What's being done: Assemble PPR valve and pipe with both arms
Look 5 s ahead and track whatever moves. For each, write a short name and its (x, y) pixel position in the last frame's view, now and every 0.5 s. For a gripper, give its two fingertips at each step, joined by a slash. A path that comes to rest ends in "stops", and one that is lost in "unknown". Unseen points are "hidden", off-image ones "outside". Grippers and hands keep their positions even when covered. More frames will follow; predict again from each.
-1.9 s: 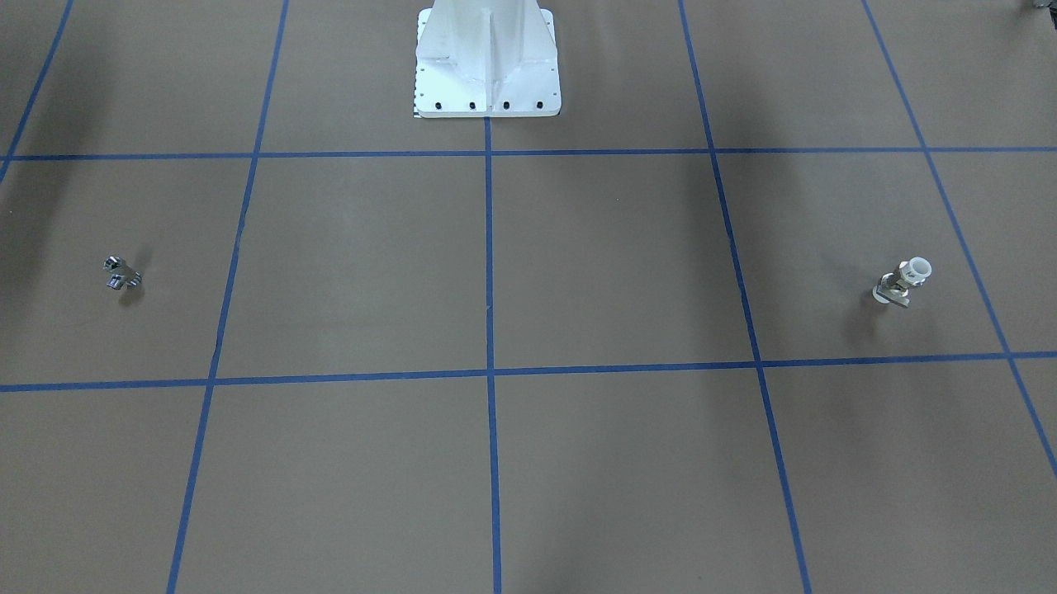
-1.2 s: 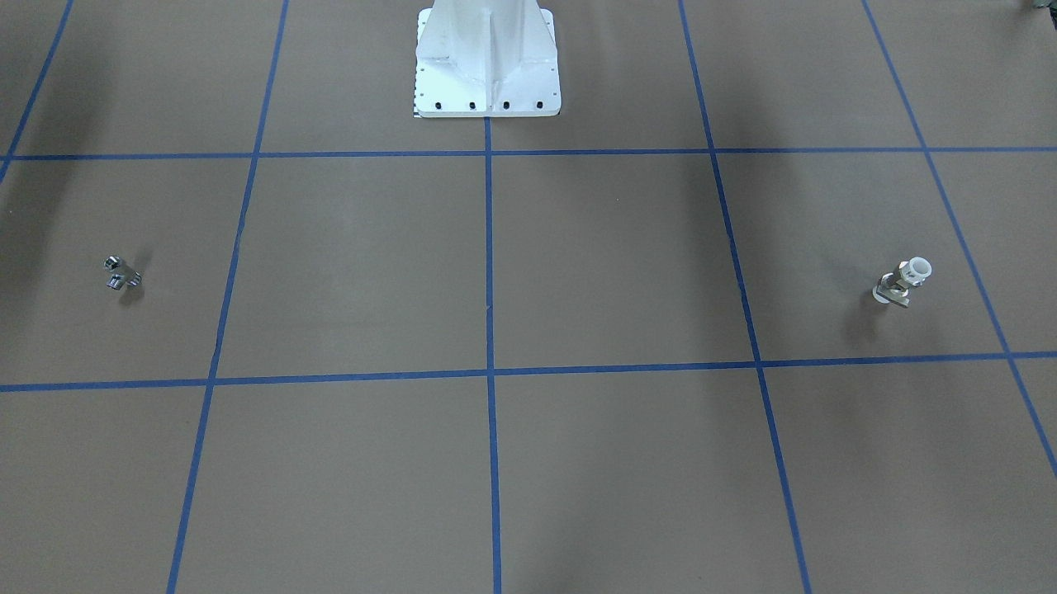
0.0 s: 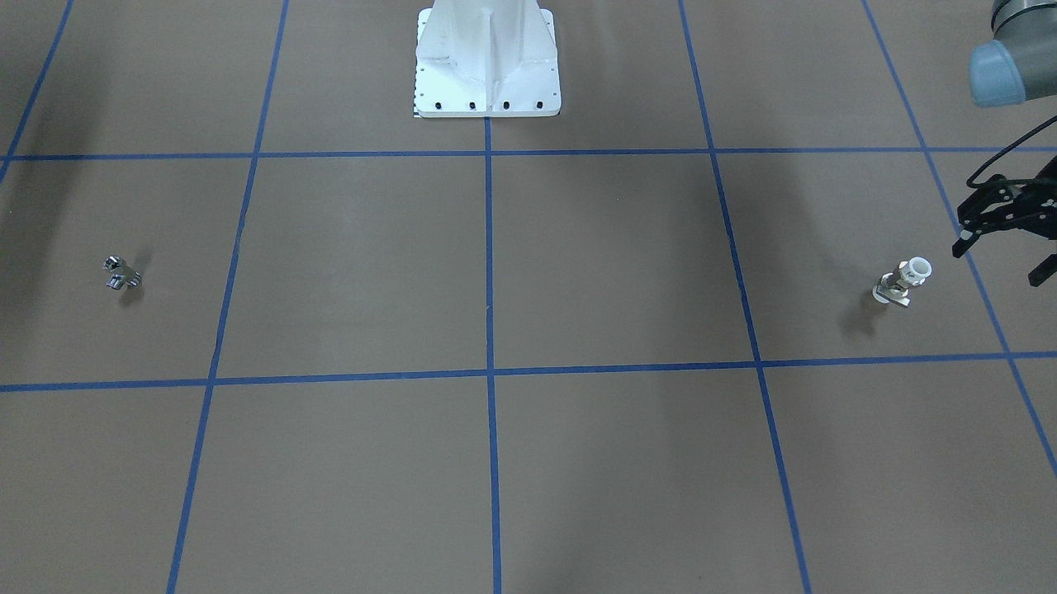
white PPR valve: (902, 282) (902, 282) (902, 282) (902, 282) (902, 282) (891, 286) (855, 297) (808, 307) (609, 280) (526, 271) (491, 269)
robot's left gripper: (1035, 281)/(963, 254) (992, 270)/(926, 252) (964, 269)/(903, 252) (943, 277)/(891, 260) (930, 283)/(895, 271) (925, 278)/(901, 270) (903, 284)/(879, 275) (798, 308)/(772, 300) (625, 277)/(600, 272) (523, 261)/(498, 263) (507, 264)/(484, 267)

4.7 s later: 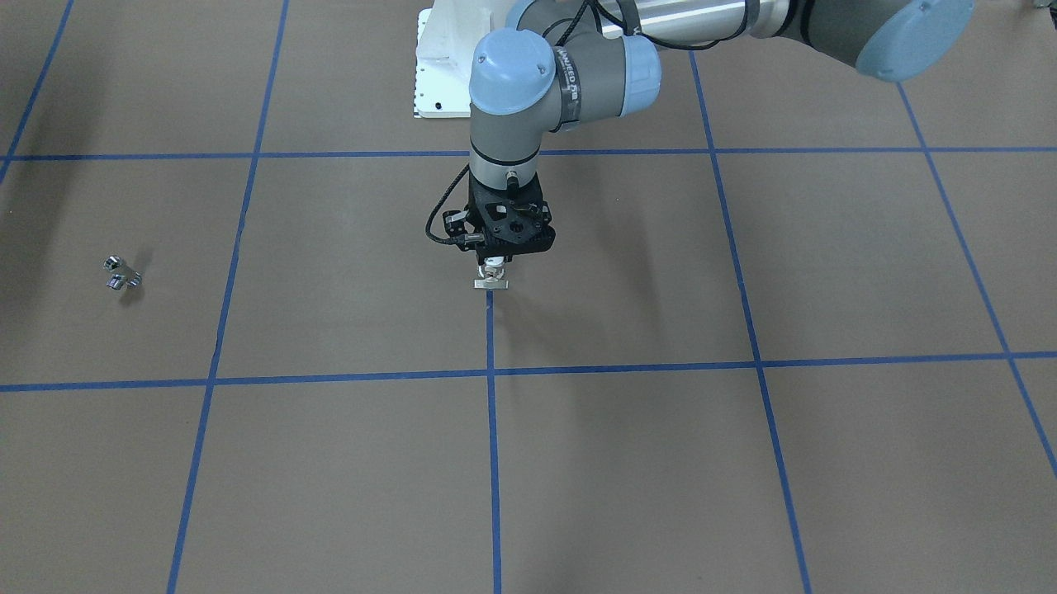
robot's left gripper: (508, 261)/(484, 264) (507, 265)/(483, 268) (508, 264)/(481, 267) (518, 257)/(467, 259) (632, 226)/(567, 217) (897, 221)/(821, 200) outside outside outside outside outside
robot's right gripper: outside outside outside outside outside outside outside (49, 223)/outside (119, 253)/(56, 262) (139, 277)/(80, 286) (145, 273)/(95, 281)

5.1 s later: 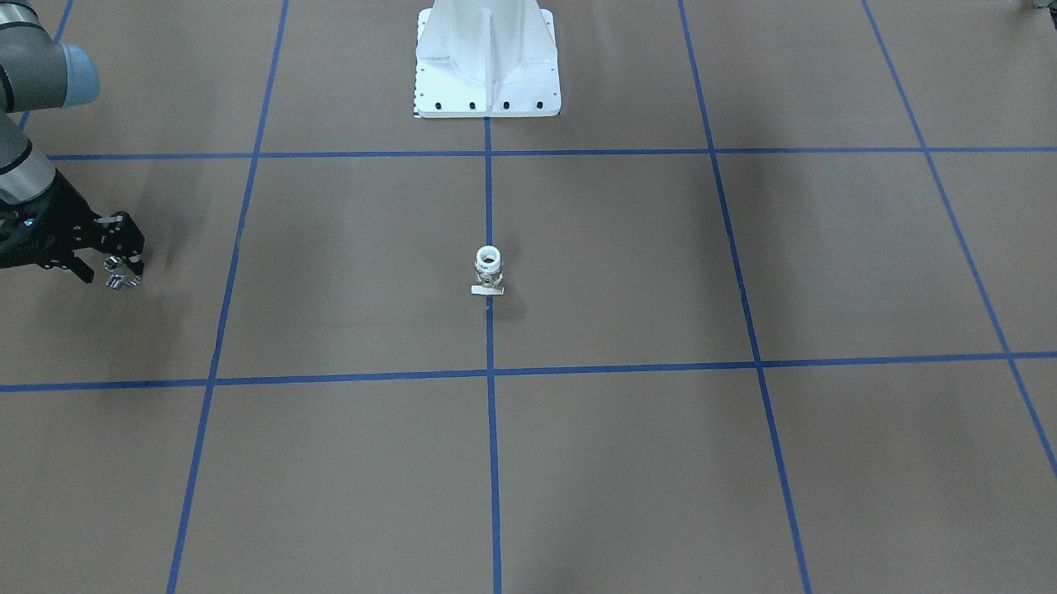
small chrome pipe fitting: (122, 274) (122, 274) (122, 274) (122, 274) (123, 274) (135, 275) (173, 272) (300, 250) (428, 228) (472, 226) (476, 233)
robot's right gripper: (146, 272)/(97, 280) (143, 272)/(105, 278) (141, 270)/(105, 276) (140, 269)/(107, 275) (136, 271)/(115, 274) (145, 271)/(127, 274) (222, 283)/(204, 287) (368, 245)/(349, 246) (476, 228)/(457, 227) (486, 241)/(467, 240) (495, 253)/(476, 251)

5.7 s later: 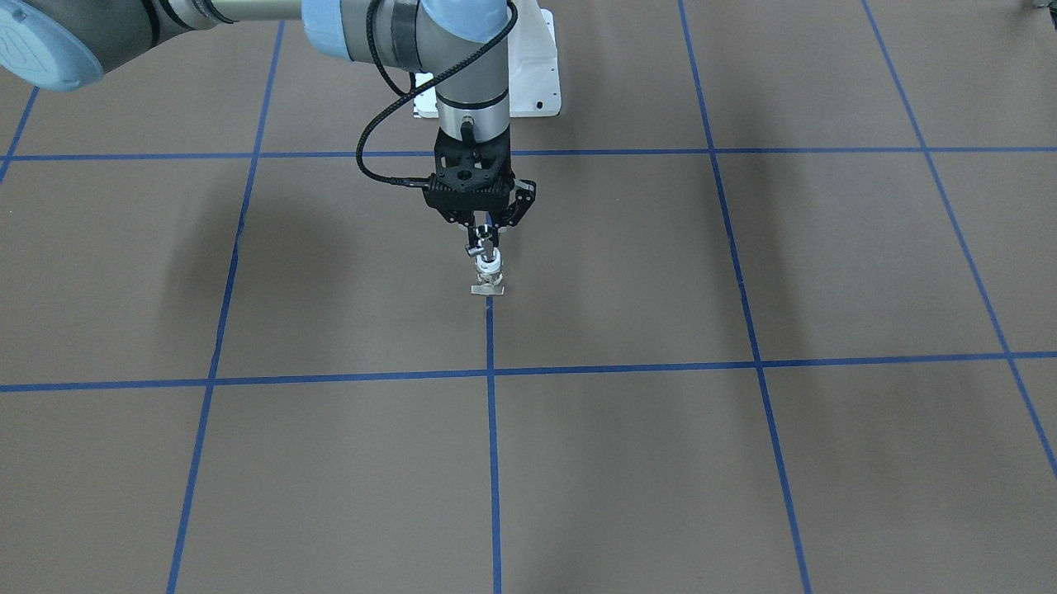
robot's right gripper: (498, 252)/(479, 250) (498, 251)/(480, 250) (499, 251)/(480, 249) (497, 253)/(479, 252) (500, 255)/(481, 254) (520, 251)/(464, 248) (507, 263)/(440, 259) (368, 312)/(289, 312) (71, 362)/outside outside outside

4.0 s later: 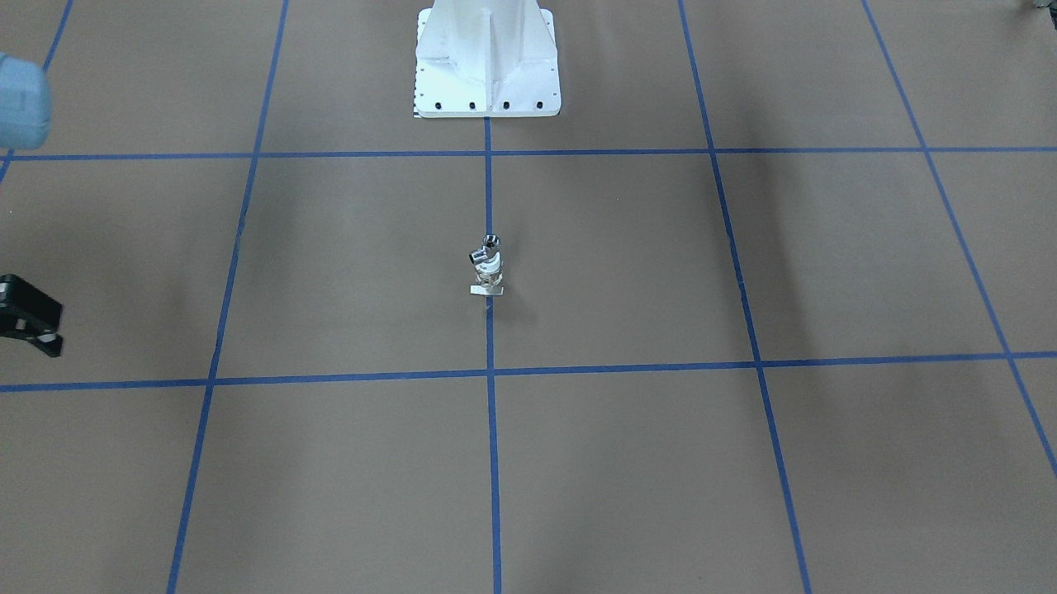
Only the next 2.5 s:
robot's right gripper: (61, 362)/outside outside outside outside outside outside

